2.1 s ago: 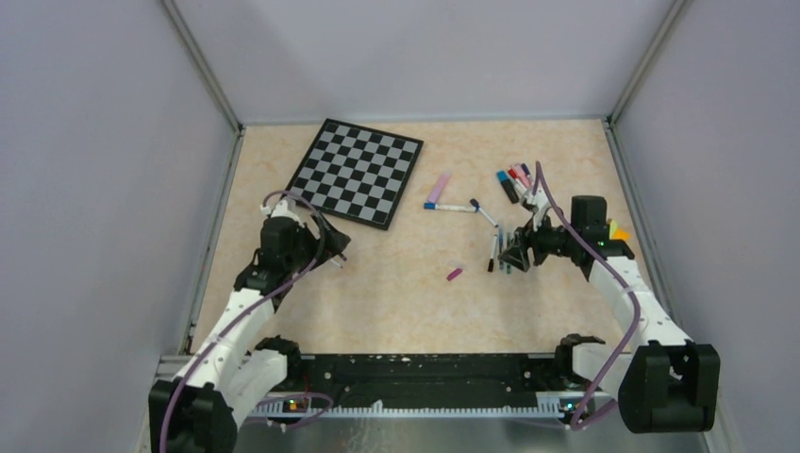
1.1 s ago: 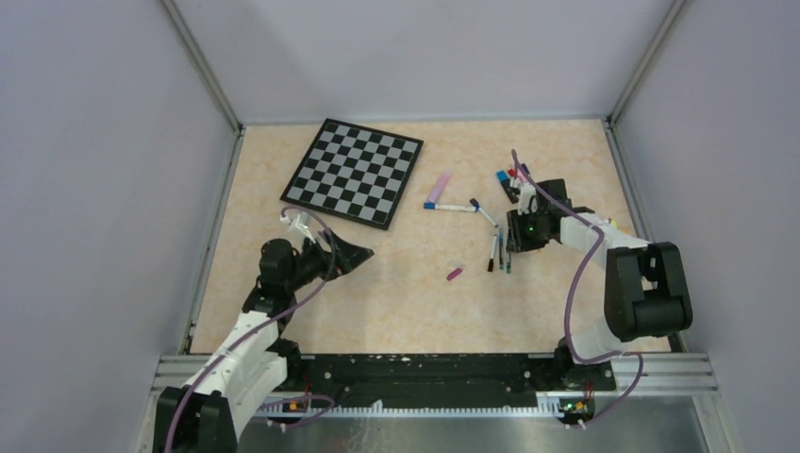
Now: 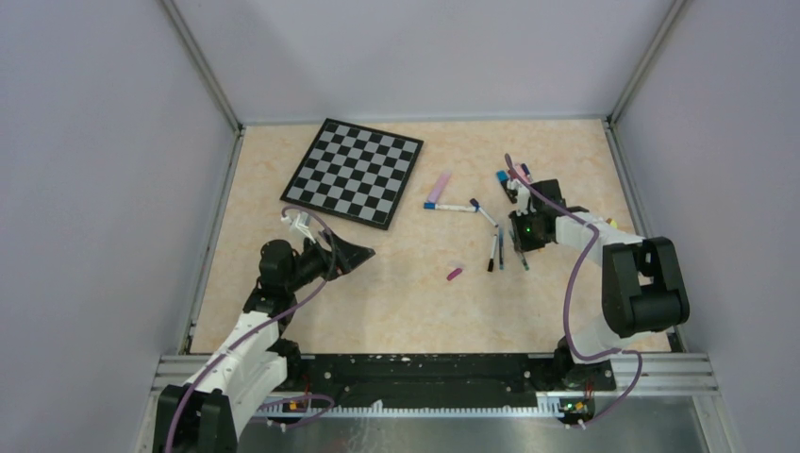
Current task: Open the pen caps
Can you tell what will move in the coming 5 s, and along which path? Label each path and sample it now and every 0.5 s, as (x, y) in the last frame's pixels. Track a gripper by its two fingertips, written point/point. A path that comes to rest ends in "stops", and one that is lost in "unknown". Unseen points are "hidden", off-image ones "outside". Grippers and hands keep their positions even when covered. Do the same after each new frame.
green pen: (521, 250) (524, 249) (514, 250) (505, 251) (495, 251) (494, 253) (491, 256) (492, 258) (485, 257) (486, 265) (432, 250)
robot's left gripper: (357, 257)/(372, 250) (362, 254)/(374, 248) (398, 257)/(411, 257) (443, 232)/(463, 229) (468, 231)/(490, 223) (474, 230)/(483, 227) (481, 230)/(482, 230) (484, 231)/(485, 230) (472, 224)/(473, 224) (393, 168)/(394, 168) (342, 219)/(343, 219)
robot's right gripper: (516, 248)/(519, 247) (521, 247)/(522, 246) (505, 237)/(506, 236) (492, 246)/(493, 246) (491, 248)/(491, 248) (488, 250)/(489, 249) (485, 255)/(489, 249) (480, 260)/(484, 253) (476, 258)/(476, 257) (477, 268)/(477, 267) (431, 254)/(431, 253)

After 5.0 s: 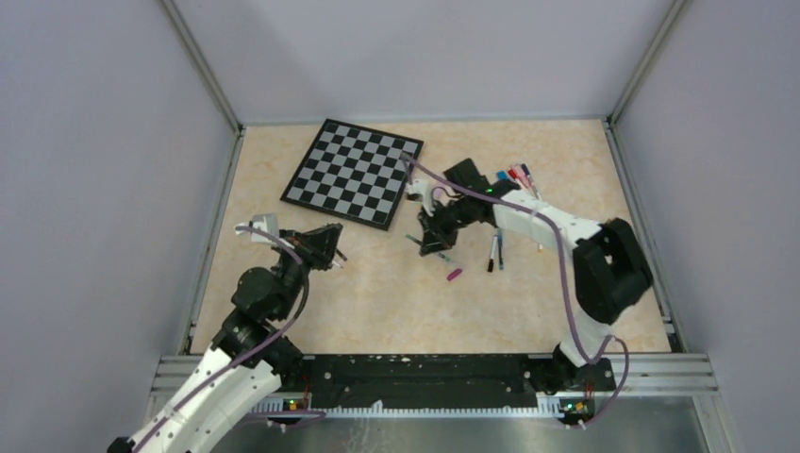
green pen: (428, 249) (354, 240) (351, 241) (350, 241) (350, 241) (350, 241) (350, 241) hidden hidden hidden hidden
robot's left gripper: (338, 223)/(339, 223) (310, 250)/(311, 250) (308, 251)/(309, 251) (322, 250)/(323, 250) (386, 263)/(386, 263) (463, 282)/(464, 283) (481, 279)/(482, 280) (476, 271)/(482, 273) (473, 268)/(482, 272) (474, 263)/(484, 268) (474, 261)/(484, 265)
robot's right gripper: (421, 252)/(421, 251) (348, 244)/(349, 243) (343, 243)/(347, 239) (349, 236)/(353, 230) (434, 233)/(438, 220) (500, 249)/(509, 239) (516, 234)/(528, 227) stops

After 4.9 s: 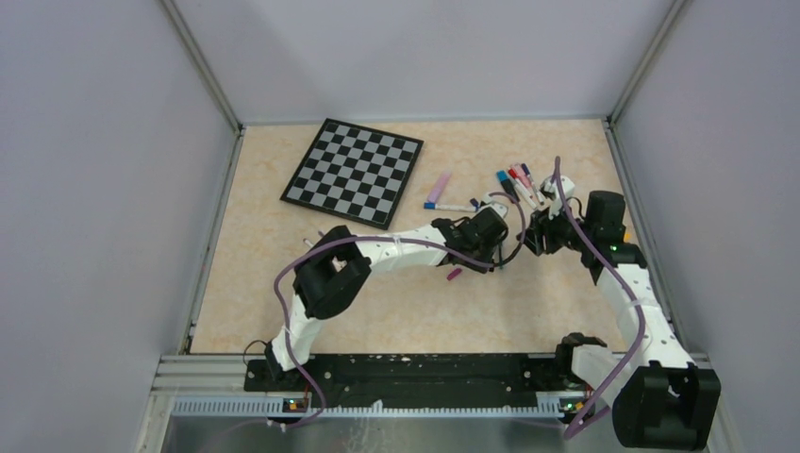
blue pen: (500, 249) (500, 249) (500, 249) (500, 249) (500, 249) (502, 248) (511, 247) (517, 248) (513, 246) (502, 243) (494, 246)
robot's left gripper: (474, 261)/(485, 265) (470, 256)/(480, 260) (424, 235)/(457, 247) (374, 252)/(406, 259) (371, 259)/(402, 264) (371, 259)/(403, 264) (372, 259)/(403, 264) (374, 259)/(405, 264) (396, 260)/(423, 267) (435, 246)/(457, 245) (456, 229)/(480, 216)
robot's right gripper: (519, 235)/(530, 227) (518, 236)/(529, 229) (510, 252)/(521, 242) (507, 254)/(521, 243) (503, 243)/(516, 236) (499, 248)/(508, 243) (507, 247)/(512, 244) (516, 248)/(517, 248) (521, 241)/(523, 241) (499, 243)/(500, 242) (493, 247)/(493, 246)

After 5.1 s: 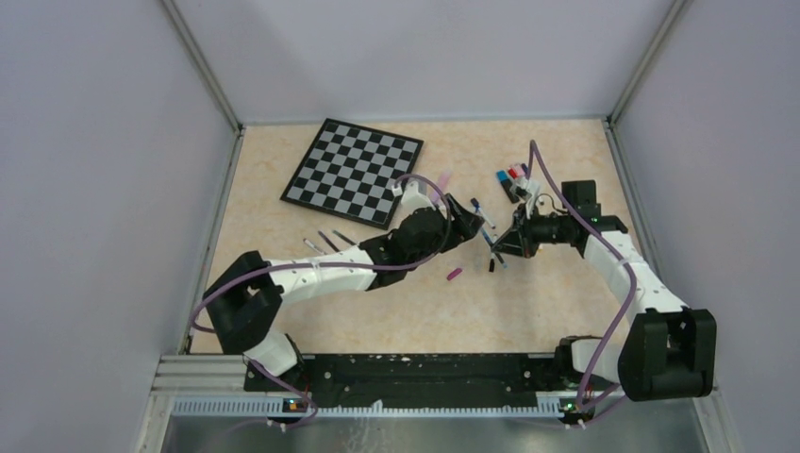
blue pen: (492, 247) (490, 250) (489, 254) (488, 258) (486, 263) (484, 264) (407, 240) (367, 233) (366, 240) stops
robot's left gripper: (457, 231)/(481, 219) (471, 226)/(485, 220) (478, 228)/(480, 227) (485, 229)/(487, 228) (427, 175)/(428, 175) (388, 187)/(389, 187) (330, 229)/(332, 229) (317, 243)/(319, 243) (324, 247)/(326, 247) (373, 255)/(374, 255) (445, 275)/(446, 276)
robot's right gripper: (492, 247)/(492, 247) (487, 251)/(488, 250) (485, 256)/(488, 250) (481, 260)/(485, 252) (477, 265)/(477, 264) (474, 267)/(474, 266) (398, 242)/(398, 241) (359, 238)/(360, 235) (364, 241)/(368, 236) (430, 231)/(433, 223) (511, 238)/(516, 234)

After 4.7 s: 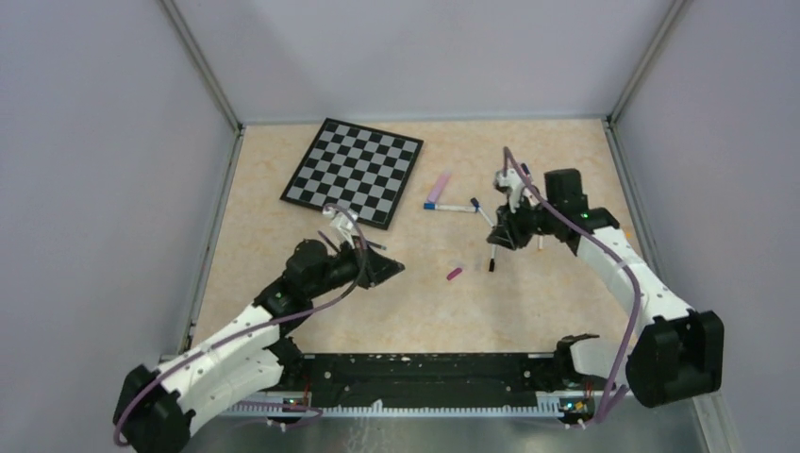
robot's left gripper: (402, 266)/(403, 266) (477, 267)/(478, 267) (494, 260)/(496, 260) (490, 259)/(492, 260) (487, 260)/(492, 261) (485, 258)/(491, 259) (442, 238)/(461, 245) (389, 248)/(420, 257) (382, 250)/(413, 258) stops
robot's right gripper: (486, 239)/(490, 233) (522, 228)/(528, 224) (534, 224)/(541, 221) (535, 223)/(542, 220) (536, 223)/(543, 220) (533, 226)/(540, 223) (512, 245)/(522, 236) (509, 249)/(519, 239) (530, 234)/(546, 230) (536, 231)/(549, 230) (540, 232)/(545, 232)

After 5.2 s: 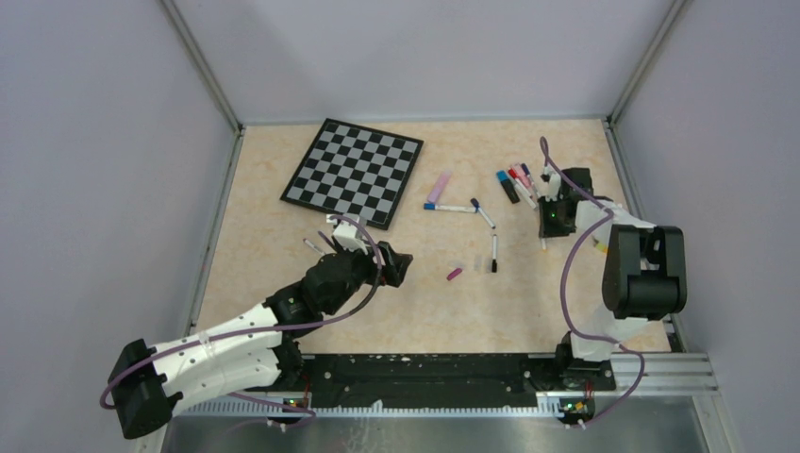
white marker with yellow cap: (542, 231) (544, 234) (521, 236) (500, 253) (496, 256) (496, 257) (497, 258) (496, 258) (476, 248) (465, 270) (423, 239)
robot's left gripper: (379, 249)/(410, 255) (384, 251)/(414, 257) (417, 254)/(440, 259) (464, 237)/(483, 239) (479, 237)/(493, 236) (490, 239)/(493, 239) (495, 238)/(495, 238) (487, 234)/(487, 234) (447, 234)/(447, 234) (362, 197)/(362, 197) (343, 238)/(343, 238)
robot's right gripper: (541, 235)/(545, 234) (546, 239)/(547, 239) (520, 240)/(521, 240) (499, 255)/(500, 254) (494, 257)/(495, 257) (495, 257)/(495, 256) (491, 258)/(495, 250) (486, 256)/(486, 255) (461, 251)/(461, 250) (469, 278)/(469, 277) (415, 240)/(416, 239)

